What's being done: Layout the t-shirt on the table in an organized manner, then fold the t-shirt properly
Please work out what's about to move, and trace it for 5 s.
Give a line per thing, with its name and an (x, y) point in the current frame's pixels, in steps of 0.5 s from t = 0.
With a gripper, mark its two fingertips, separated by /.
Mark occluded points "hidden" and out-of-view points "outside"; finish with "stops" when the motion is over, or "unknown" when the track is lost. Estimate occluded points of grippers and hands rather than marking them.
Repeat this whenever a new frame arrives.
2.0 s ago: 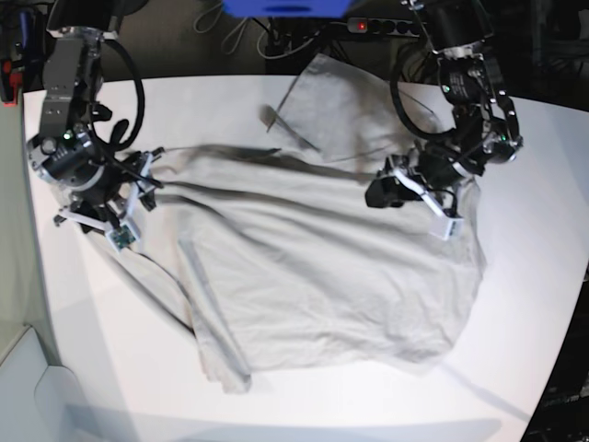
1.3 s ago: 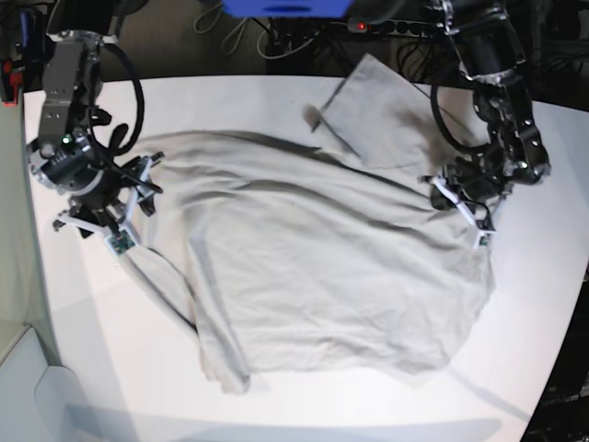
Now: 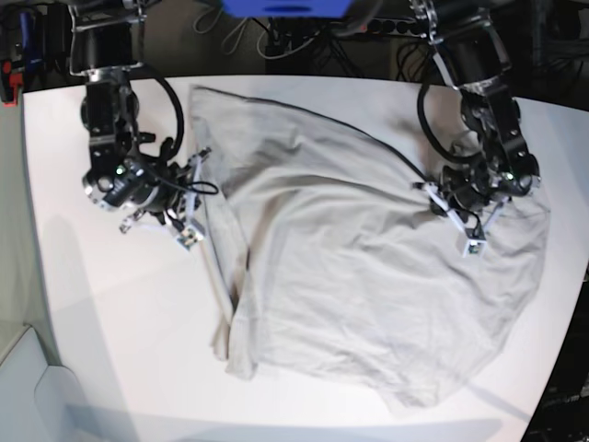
light grey t-shirt: (364, 241) (391, 261) (392, 261) (404, 260) (453, 255) (473, 253) stops
robot's left gripper: (436, 205)/(436, 205) (497, 254)/(497, 254) (440, 248)/(440, 248) (373, 192)/(373, 192) (520, 184)/(520, 184) (536, 201)/(536, 201) (507, 145)/(507, 145) (520, 204)/(520, 204) (546, 244)/(546, 245) (505, 136)/(505, 136) (517, 170)/(517, 170)
robot's right gripper: (198, 206)/(197, 207) (264, 156)/(263, 158) (233, 262)/(232, 263) (290, 293)/(289, 294) (323, 265)/(322, 266) (383, 246)/(383, 247) (370, 241)/(369, 242) (359, 190)/(358, 191) (353, 154)/(352, 155) (385, 241)/(384, 242) (367, 217)/(366, 218)

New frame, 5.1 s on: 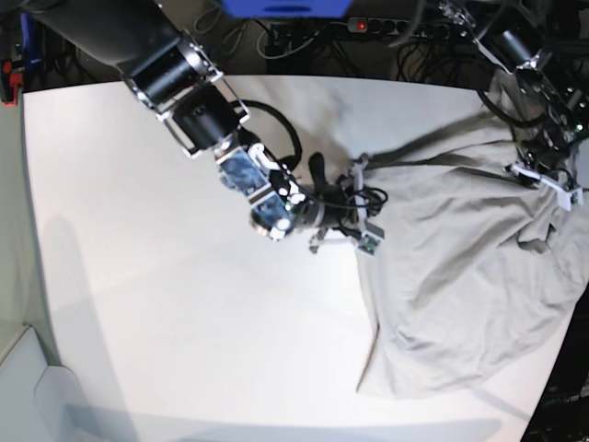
light grey t-shirt: (475, 250) (462, 241) (462, 239) (460, 238) (453, 234) (449, 225) (427, 221) (389, 221) (382, 217) (384, 216) (394, 218)
robot's left gripper: (523, 179)/(522, 179) (524, 248)/(524, 248) (553, 221)/(552, 221) (437, 226)/(436, 226) (373, 206)/(373, 206) (395, 157)/(394, 157) (488, 167)/(488, 167) (517, 134)/(517, 134) (504, 146)/(504, 146) (449, 151)/(449, 151) (512, 157)/(512, 157)
robot's right gripper: (374, 201)/(373, 202) (401, 113)/(401, 114) (344, 242)/(344, 243) (326, 282)/(325, 283) (328, 300)/(327, 301) (350, 276)/(349, 277) (326, 252)/(325, 253) (225, 274)/(224, 275) (236, 314)/(235, 315) (263, 301)/(262, 302) (254, 292)/(253, 293)

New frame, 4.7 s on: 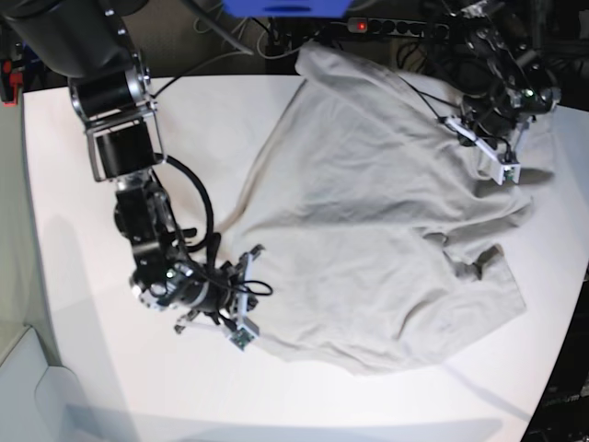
light grey t-shirt: (385, 216) (400, 219) (412, 221) (410, 221) (392, 226) (374, 220) (366, 210) (362, 210) (353, 212) (342, 207) (339, 204)
robot's left gripper: (464, 139)/(463, 139) (547, 176)/(547, 176) (560, 208)/(560, 208) (465, 150)/(465, 150) (495, 191)/(495, 191) (517, 268)/(517, 268) (490, 183)/(490, 183) (484, 163)/(484, 163) (520, 192)/(520, 192) (522, 263)/(522, 263) (522, 172)/(522, 172)
robot's right gripper: (255, 301)/(254, 302) (255, 280)/(254, 281) (295, 267)/(294, 268) (312, 243)/(311, 244) (226, 264)/(225, 265) (232, 185)/(231, 186) (225, 242)/(224, 243) (244, 257)/(243, 258) (205, 249)/(204, 250) (203, 223)/(202, 224) (200, 160)/(195, 164)

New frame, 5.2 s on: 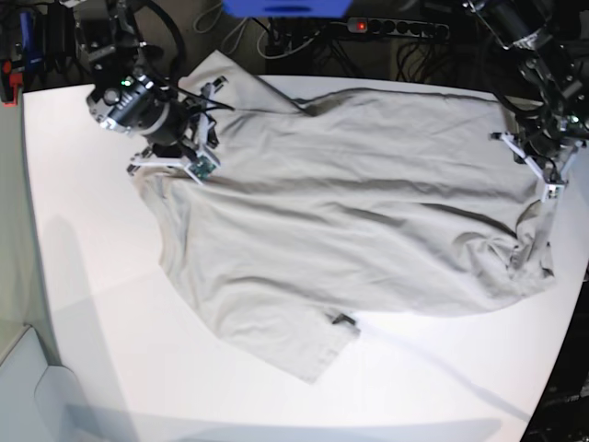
light grey t-shirt: (339, 204) (342, 235) (339, 243) (339, 243) (339, 243) (336, 243) (348, 250) (364, 249) stops
robot's left gripper: (516, 158)/(516, 158) (499, 189)/(499, 189) (503, 178)/(502, 178) (503, 177)/(503, 177) (503, 177)/(503, 177) (503, 176)/(503, 176) (503, 175)/(503, 175) (504, 166)/(504, 166) (504, 163)/(504, 163) stops
robot's right gripper: (215, 146)/(206, 155) (209, 215)/(200, 221) (188, 251)/(177, 260) (237, 114)/(210, 137) (227, 118)/(199, 136) (197, 135)/(195, 137) (225, 221)/(223, 224) (280, 234)/(275, 241) (266, 234)/(250, 255) (229, 232)/(209, 250) (243, 220)/(226, 237)

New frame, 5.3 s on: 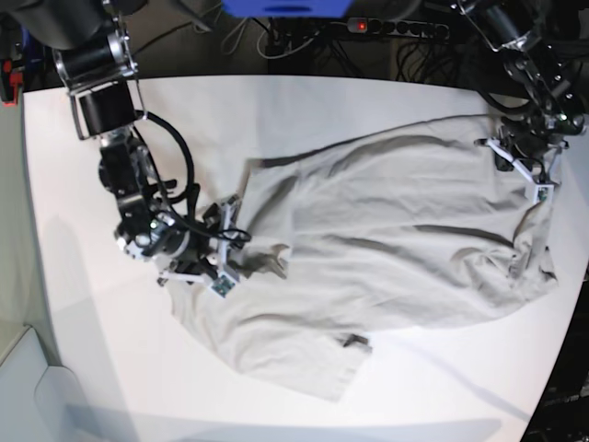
light grey t-shirt: (364, 250) (364, 250) (363, 249) (352, 244) (339, 232) (338, 227) (336, 223) (336, 222) (336, 222) (336, 215) (329, 207)
robot's left gripper: (497, 164)/(497, 164) (497, 165)/(497, 165) (497, 165)/(497, 165) (496, 168)/(496, 168) (495, 177)/(495, 177) (507, 196)/(507, 196) (515, 196)/(504, 195) (506, 240)/(474, 241) (475, 225)/(446, 228) (480, 176)/(453, 178) (547, 139)/(515, 140)
robot's right gripper: (241, 244)/(224, 260) (241, 249)/(225, 264) (246, 260)/(241, 264) (194, 241)/(193, 242) (166, 117)/(165, 118) (199, 95)/(198, 96) (177, 79)/(159, 95) (147, 225)/(125, 240) (192, 257)/(174, 268) (172, 253)/(155, 259) (131, 275)/(111, 283)

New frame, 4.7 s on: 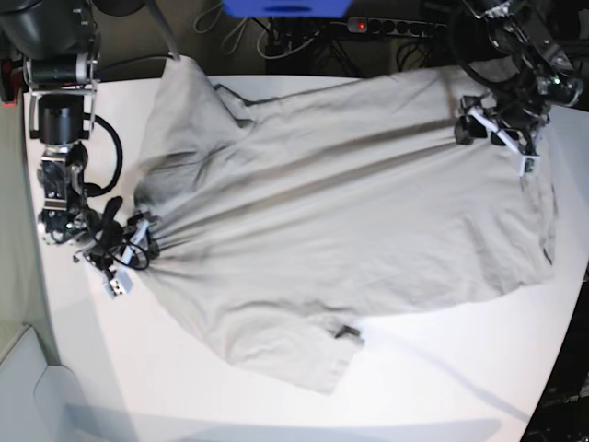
light grey t-shirt: (336, 210) (324, 204) (324, 204) (324, 204) (324, 204) (324, 204) (324, 204) (334, 204) stops
robot's left gripper: (493, 134)/(463, 133) (540, 122)/(508, 125) (503, 162)/(474, 170) (561, 127)/(535, 139) outside (512, 230)/(479, 240) (518, 192)/(491, 204) (563, 167)/(542, 183) outside/(576, 192) (524, 196)/(498, 211) (504, 173)/(504, 173)
robot's right gripper: (155, 251)/(137, 258) (144, 247)/(124, 257) (230, 234)/(211, 250) (220, 218)/(203, 233) (215, 221)/(197, 235) (215, 218)/(197, 232) (213, 213)/(196, 227) (212, 215)/(195, 229) (213, 216)/(196, 229) (218, 246)/(200, 261) (219, 245)/(201, 260)

